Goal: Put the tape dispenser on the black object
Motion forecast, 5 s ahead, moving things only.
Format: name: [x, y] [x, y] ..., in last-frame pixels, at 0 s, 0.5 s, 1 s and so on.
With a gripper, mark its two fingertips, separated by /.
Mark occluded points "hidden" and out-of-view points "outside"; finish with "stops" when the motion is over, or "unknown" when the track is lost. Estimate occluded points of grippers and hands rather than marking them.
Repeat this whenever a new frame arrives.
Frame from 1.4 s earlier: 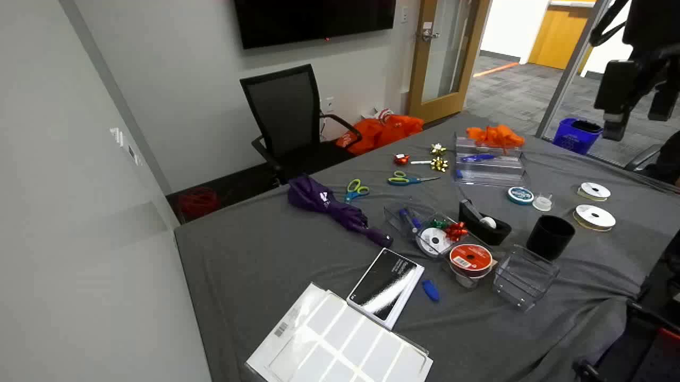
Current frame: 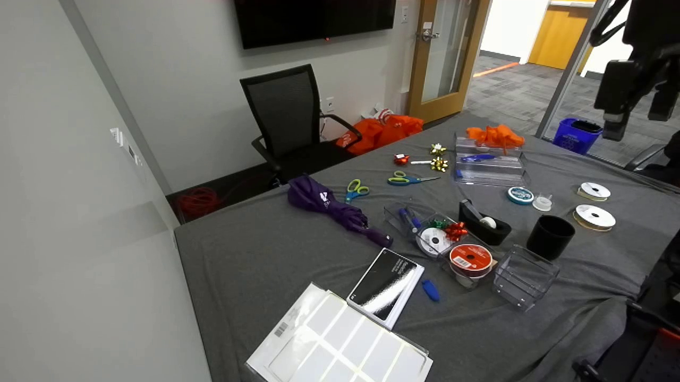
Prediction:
gripper: [653, 117]/[612, 134] [653, 117]/[612, 134] [653, 117]/[612, 134] [649, 116]/[608, 134] [584, 124]/[553, 142] [531, 134]/[506, 151] [528, 131]/[504, 148] [509, 153]/[487, 165] [500, 188]/[483, 201] [499, 210]/[484, 224] [500, 215]/[486, 229]

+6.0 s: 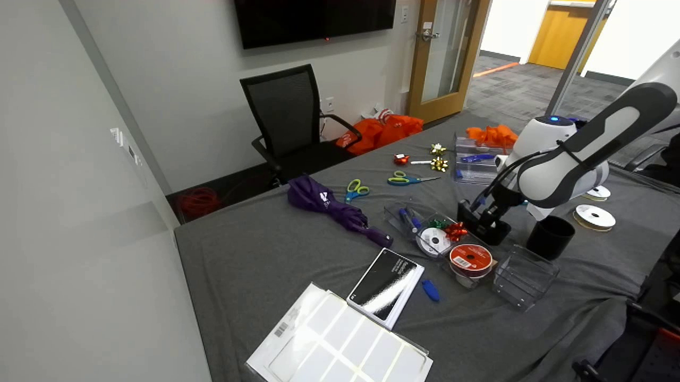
black tape dispenser: [483, 223] [483, 219] [480, 207] [458, 199] [446, 199] [427, 216] [404, 242] [395, 254] [390, 261] stops
gripper: [492, 222]/[481, 231] [491, 219]/[480, 227] [490, 203]/[476, 210] [471, 194]/[456, 199] [451, 192]/[436, 199] [446, 200]/[431, 209] [405, 238]/[391, 252] [398, 248]/[385, 263] [401, 254]/[388, 270] [412, 245]/[397, 272] unknown

